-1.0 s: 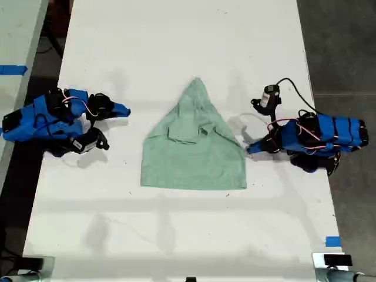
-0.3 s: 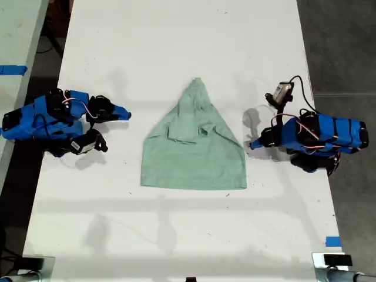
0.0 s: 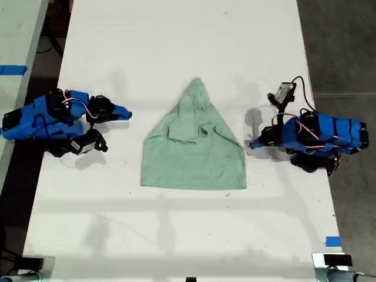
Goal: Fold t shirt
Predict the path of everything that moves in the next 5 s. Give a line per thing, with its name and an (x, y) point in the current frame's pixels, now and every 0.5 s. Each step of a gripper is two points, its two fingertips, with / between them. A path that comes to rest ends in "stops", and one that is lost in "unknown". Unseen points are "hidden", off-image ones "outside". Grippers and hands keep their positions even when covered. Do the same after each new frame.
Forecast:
green t-shirt: (193, 145) (193, 145) (193, 145) (197, 146) (189, 148) (185, 149) stops
robot's right gripper: (254, 146)/(254, 146) (259, 160)/(245, 157) (246, 163)/(235, 160) (251, 156)/(250, 156) (214, 157)/(213, 157) (204, 158)/(187, 162) (254, 157)/(252, 157) stops

